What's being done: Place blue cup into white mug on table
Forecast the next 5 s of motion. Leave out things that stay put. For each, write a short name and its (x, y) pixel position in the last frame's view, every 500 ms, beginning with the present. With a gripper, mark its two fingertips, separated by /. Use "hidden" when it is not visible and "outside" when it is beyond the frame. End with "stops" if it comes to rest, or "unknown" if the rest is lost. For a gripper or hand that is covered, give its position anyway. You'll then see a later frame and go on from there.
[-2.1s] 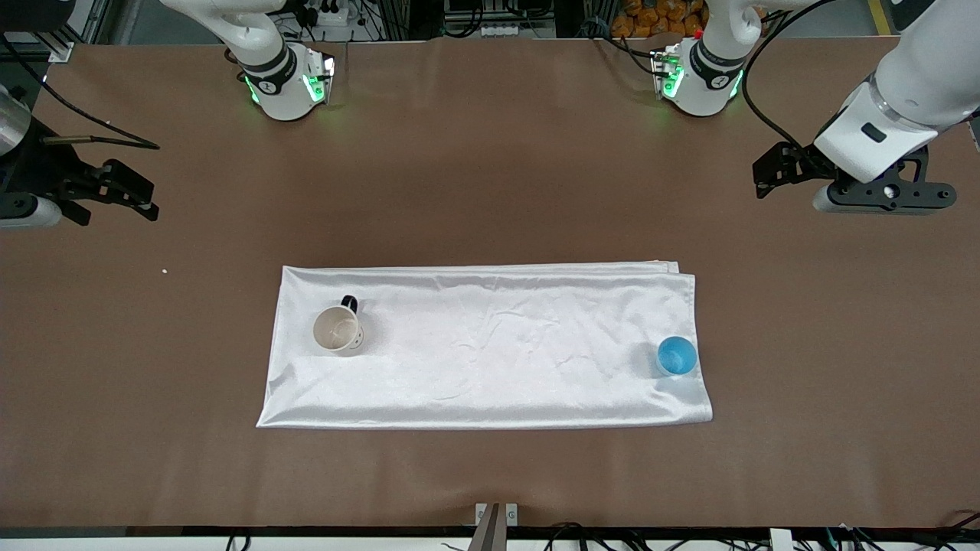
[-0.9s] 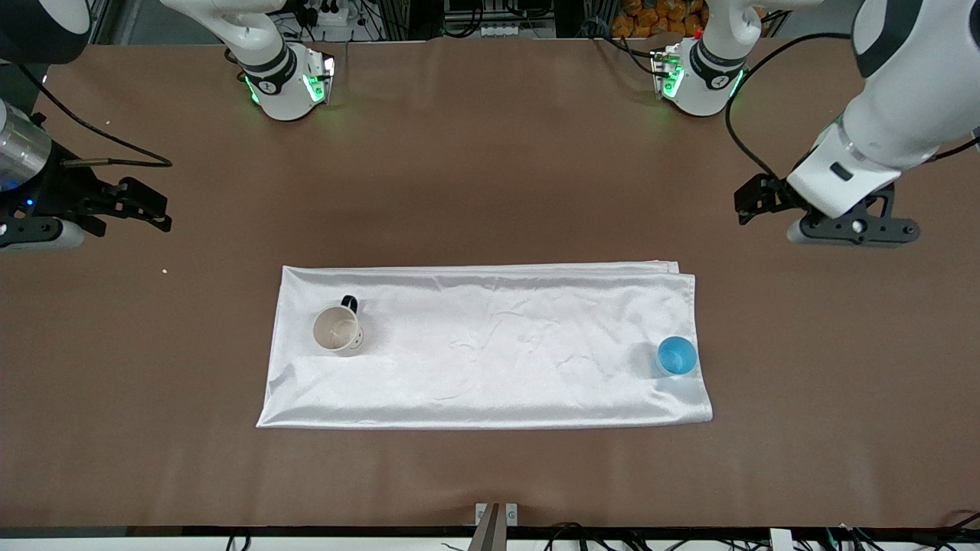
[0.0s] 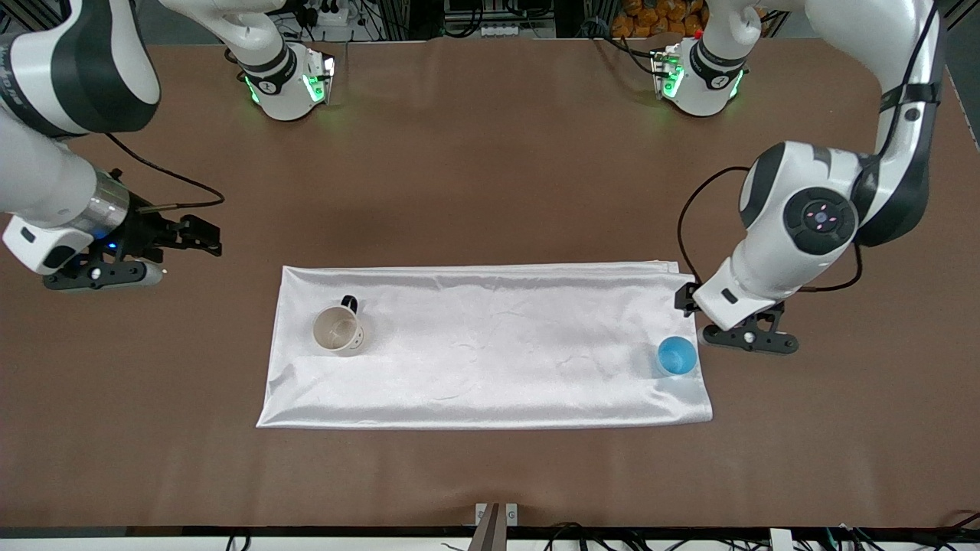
white mug: (338, 328) (338, 328) (338, 328) (338, 328) (338, 328) (336, 331) (335, 337) (336, 343) (337, 348) (370, 323) (425, 265)
blue cup: (675, 357) (675, 357) (675, 357) (675, 357) (675, 357) (678, 357) (687, 353) (705, 319) (728, 266) (755, 214) (760, 199)
robot's left gripper: (687, 313)/(740, 320) (663, 338)/(711, 345) (637, 349)/(683, 356) (633, 350)/(677, 357) (645, 352)/(665, 355) (658, 354)/(660, 355) (662, 351)/(664, 352) (686, 330)/(688, 331) (708, 267)/(711, 267) (740, 200)/(743, 200) (742, 191)/(745, 191)
robot's right gripper: (164, 257)/(218, 250) (233, 272)/(280, 268) (284, 277)/(328, 273) (307, 297)/(347, 293) (319, 308)/(358, 304) (313, 321)/(353, 316) (319, 327)/(357, 322) (331, 329)/(352, 326) (335, 331)/(338, 331) (368, 310)/(370, 310) (425, 249)/(427, 249)

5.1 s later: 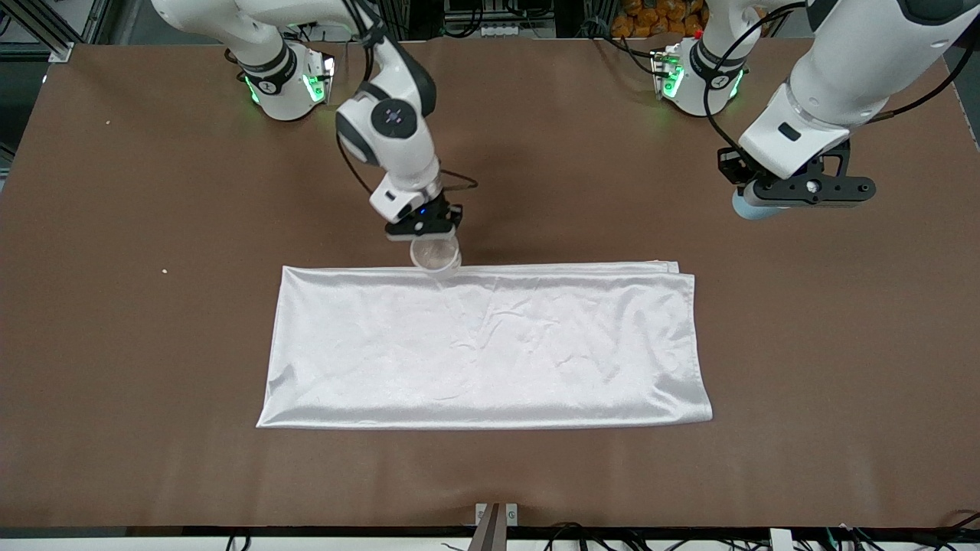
white mug: (436, 253) (470, 205) (475, 188) stops
blue cup: (759, 197) (754, 196) (752, 195) (745, 193) (731, 188) (709, 181) (640, 147) (565, 142) (514, 145) (497, 152) (487, 159)
robot's left gripper: (740, 191)/(744, 191) (735, 190)/(739, 190) (733, 189)/(736, 189) (723, 186)/(727, 186) (712, 182)/(715, 182) (684, 171)/(687, 172) (613, 138)/(616, 139) (541, 133)/(543, 133) (492, 135)/(494, 136) (468, 146)/(470, 147) (461, 158)/(462, 159)
robot's right gripper: (437, 234)/(439, 234) (473, 181)/(475, 180) (471, 174)/(474, 174) (473, 169)/(475, 170) (465, 167)/(486, 168) (460, 160)/(499, 163) (427, 199)/(468, 202) (320, 271)/(364, 270) (260, 297)/(304, 290) (219, 293)/(269, 286) (186, 292)/(242, 286)

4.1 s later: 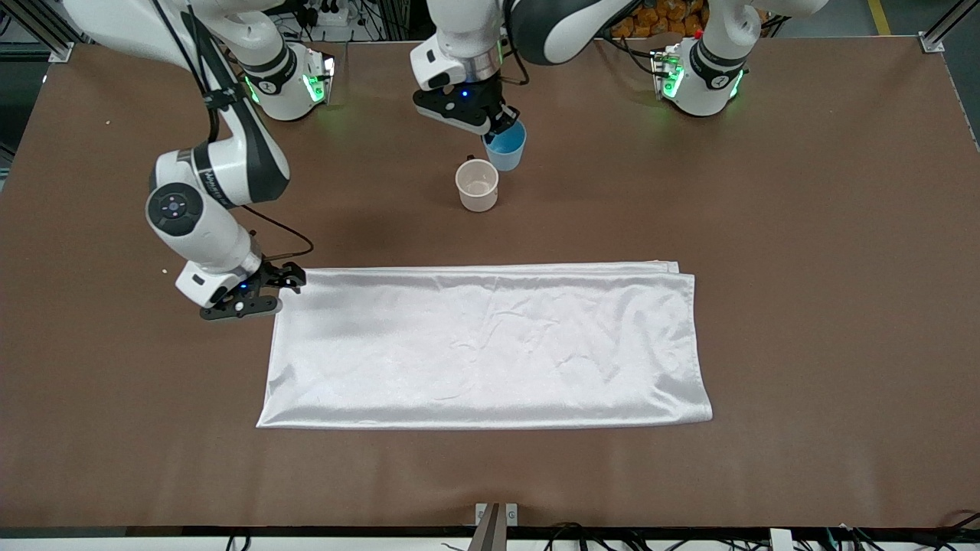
blue cup: (505, 145) (495, 153) (485, 161) (475, 168) (476, 175) (477, 181) stops
robot's left gripper: (486, 137)/(488, 138) (465, 149)/(467, 150) (460, 159)/(462, 160) (458, 157)/(459, 158) (460, 161)/(463, 162) (448, 156)/(473, 169) (452, 153)/(493, 166) (498, 139)/(549, 146) (606, 147)/(666, 150) (706, 184)/(769, 180) (748, 203)/(810, 196)
robot's right gripper: (251, 297)/(295, 290) (215, 293)/(265, 287) (174, 292)/(232, 285) (149, 286)/(212, 279) (158, 276)/(219, 268) (160, 259)/(219, 251) (132, 263)/(192, 253) (118, 246)/(180, 236) (98, 240)/(165, 229) (92, 237)/(159, 224) (67, 231)/(135, 221)

